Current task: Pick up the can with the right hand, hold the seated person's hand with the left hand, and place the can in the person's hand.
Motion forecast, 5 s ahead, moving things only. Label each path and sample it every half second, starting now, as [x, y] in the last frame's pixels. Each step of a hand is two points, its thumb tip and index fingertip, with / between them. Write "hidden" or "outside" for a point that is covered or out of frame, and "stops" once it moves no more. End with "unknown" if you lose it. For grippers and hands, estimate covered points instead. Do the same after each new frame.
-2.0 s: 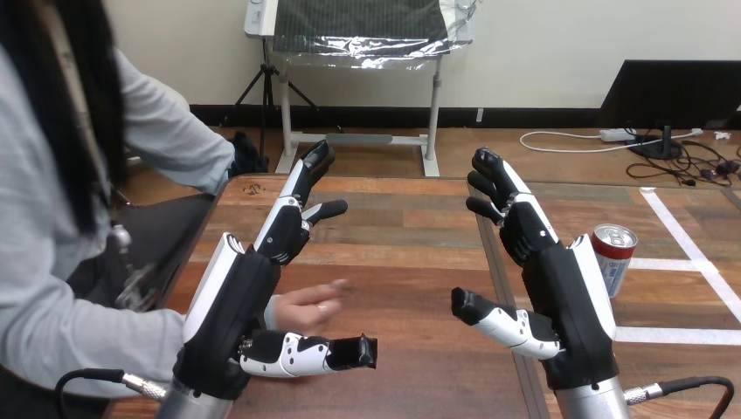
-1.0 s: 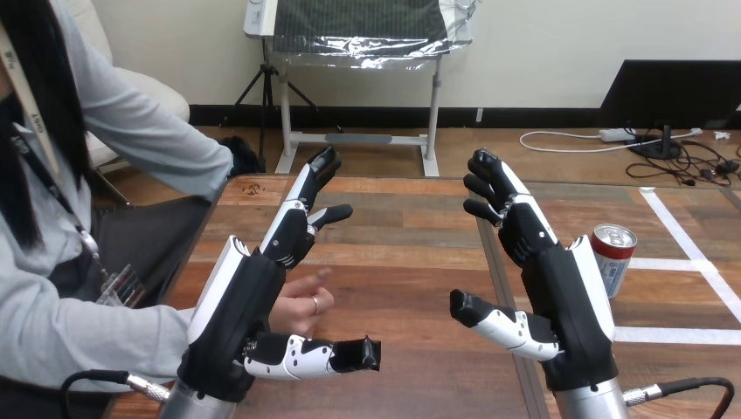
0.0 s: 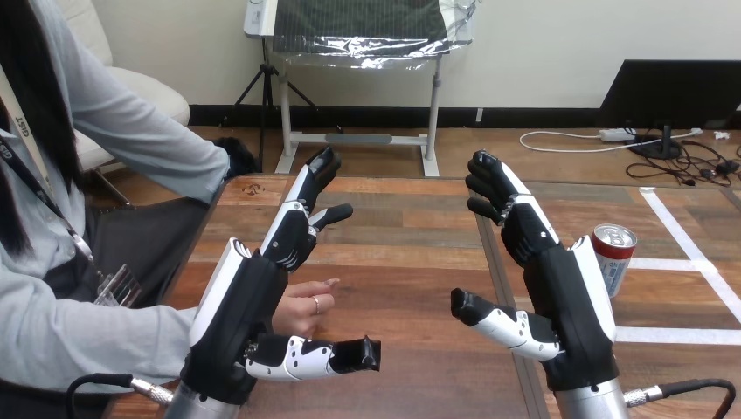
right robot hand: [455, 296]/[479, 154] [483, 272]/[521, 138] [512, 247]/[564, 122] [540, 222]/[603, 109] [568, 198]/[641, 96] [595, 174]/[680, 82] [602, 170]/[690, 93] [603, 177]/[688, 119] [600, 198]/[674, 161] [593, 219]/[657, 196] [590, 232]/[652, 215]

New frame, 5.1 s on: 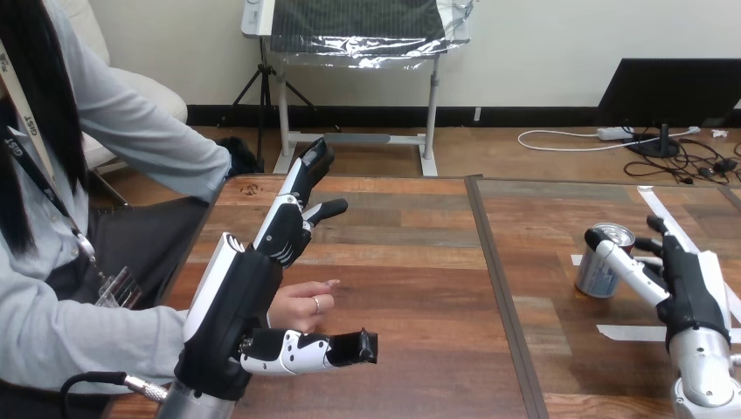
silver and red can: [606, 260] [602, 260] [602, 260] [601, 260] [595, 259] [590, 255] [586, 253] [583, 252] [577, 251] stops
left robot hand: [375, 347]/[325, 141] [376, 350]/[326, 141] [377, 353]/[329, 140] [377, 355]/[331, 139] [377, 359]/[332, 141] [375, 360]/[329, 140] stops
right robot hand: [589, 235]/[651, 219] [584, 247]/[647, 233] [584, 248]/[646, 236] [580, 247]/[642, 234] [574, 246]/[635, 231] [566, 245]/[626, 231] [562, 244]/[622, 228] [557, 242]/[619, 225] [553, 242]/[617, 225] [548, 237]/[615, 220] [537, 234]/[606, 219]

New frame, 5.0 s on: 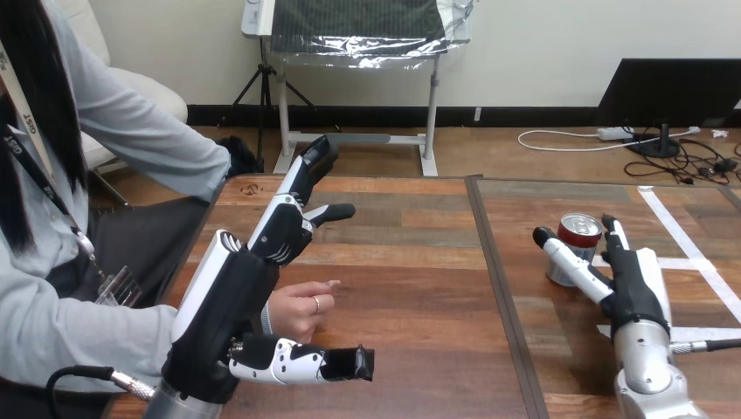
left robot hand: [372, 363]/[329, 139] [373, 366]/[330, 139] [370, 366]/[329, 140] [368, 365]/[326, 140] [363, 363]/[320, 140] [358, 362]/[315, 140] [357, 364]/[316, 143] [357, 366]/[318, 145] [356, 369]/[318, 146] stops
right robot hand: [537, 234]/[606, 219] [534, 229]/[601, 213] [533, 229]/[599, 213] [531, 229]/[597, 212] [530, 230]/[596, 211] [531, 230]/[598, 208] [534, 228]/[604, 200] [537, 227]/[609, 193] [542, 228]/[607, 191] [548, 231]/[596, 199] [548, 231]/[592, 204]

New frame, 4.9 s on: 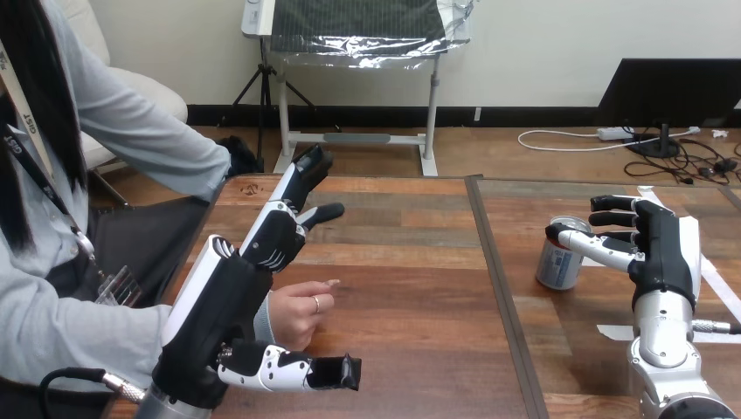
left robot hand: [359, 373]/[321, 148] [361, 371]/[324, 145] [363, 369]/[327, 141] [364, 367]/[328, 139] [364, 365]/[329, 137] [365, 366]/[332, 144] [369, 368]/[338, 152] stops
right robot hand: [548, 231]/[592, 204] [549, 231]/[592, 205] [550, 231]/[593, 207] [545, 231]/[589, 205] [537, 232]/[584, 198] [528, 228]/[585, 184] [520, 221]/[587, 176] [520, 216]/[588, 174] [519, 216]/[587, 175] [515, 223]/[582, 181] [510, 234]/[579, 183]

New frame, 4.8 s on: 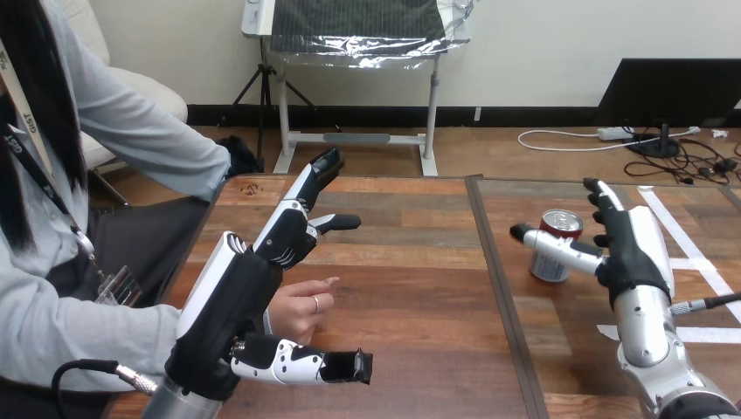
right robot hand: [513, 230]/[585, 183] [506, 238]/[571, 184] [502, 236]/[565, 175] [503, 236]/[567, 172] [504, 236]/[568, 170] [505, 244]/[570, 178] [508, 255]/[567, 191] [513, 262]/[566, 199] [517, 269]/[565, 206] [519, 278]/[559, 215] [521, 283]/[555, 221]

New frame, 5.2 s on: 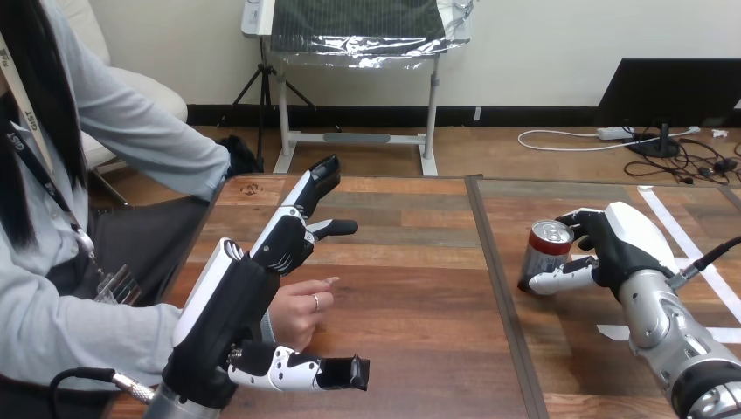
left robot hand: [367, 374]/[336, 157] [368, 375]/[337, 158] [368, 375]/[337, 160] [368, 375]/[337, 161] [368, 375]/[338, 162] [370, 377]/[344, 165] [371, 377]/[346, 166] [372, 377]/[346, 167] stops
right robot hand: [521, 285]/[555, 222] [528, 285]/[553, 224] [529, 283]/[550, 225] [528, 280]/[548, 225] [527, 274]/[545, 226] [522, 269]/[544, 227] [522, 268]/[546, 228] [522, 267]/[547, 229] [520, 265]/[546, 227] stops

